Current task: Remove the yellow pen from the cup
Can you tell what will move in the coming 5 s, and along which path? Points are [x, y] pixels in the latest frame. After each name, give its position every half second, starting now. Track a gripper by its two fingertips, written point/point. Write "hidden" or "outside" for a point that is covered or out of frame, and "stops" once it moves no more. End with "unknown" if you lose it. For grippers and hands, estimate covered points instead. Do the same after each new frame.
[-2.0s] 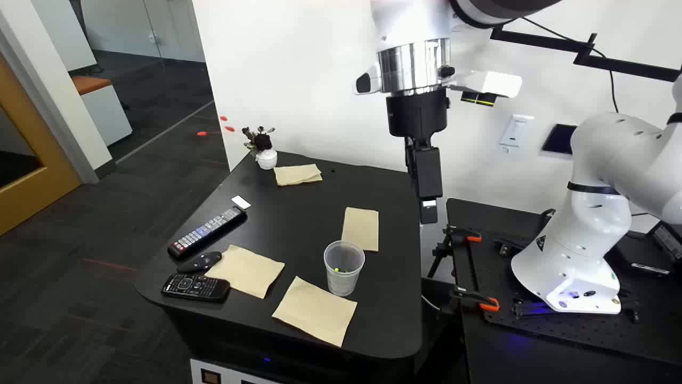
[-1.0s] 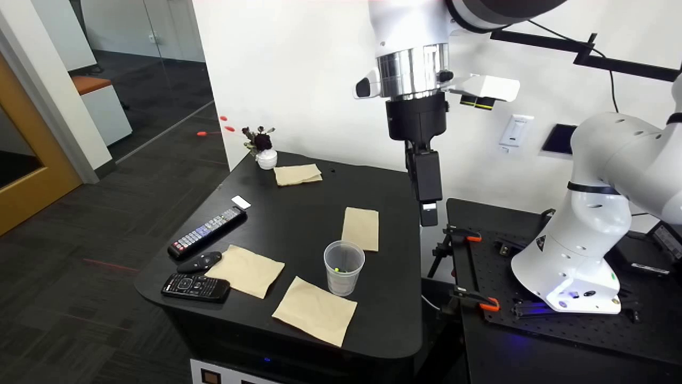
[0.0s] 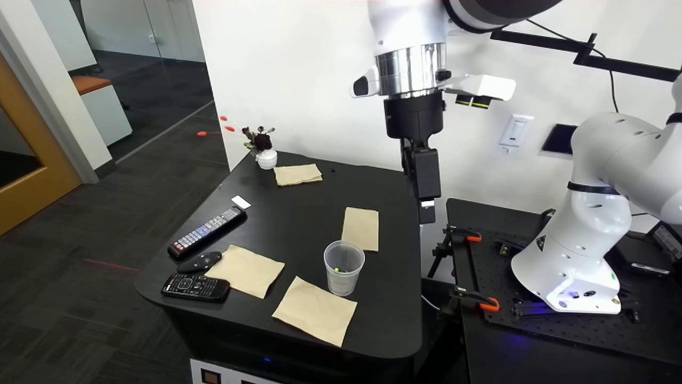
gripper: [413, 197]/[424, 221] [392, 183]/[402, 209] [363, 186]/[381, 209] [362, 190]/[390, 209] [357, 196]/[391, 213] [353, 209]/[395, 220] [358, 216]/[400, 225] [353, 217]/[395, 226] [349, 224]/[391, 228] [348, 225]/[391, 230] [341, 232]/[381, 239]

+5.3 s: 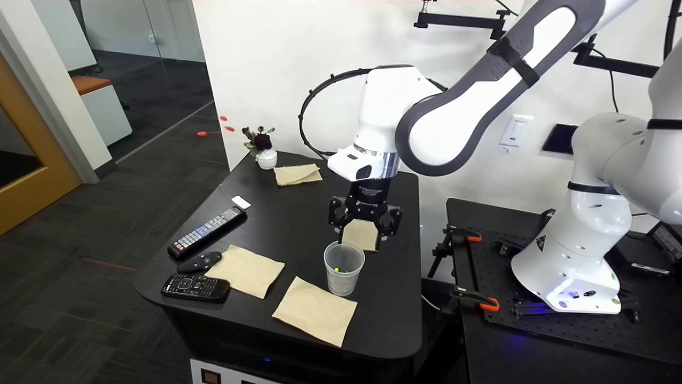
yellow and black pen: [340, 276] [340, 276] [340, 276] [340, 276] [338, 273] [334, 267] [329, 253] [327, 208] [335, 177] [356, 179] [370, 187]
gripper: [341, 240]/[375, 246] [343, 249]/[367, 253] [337, 252]/[357, 257] [333, 258]/[350, 263] [330, 265]/[346, 269] [334, 270]/[339, 271] [325, 250]/[330, 251] [315, 204]/[320, 207] [331, 172]/[335, 175] [354, 175]/[357, 177] [369, 188]/[372, 189]

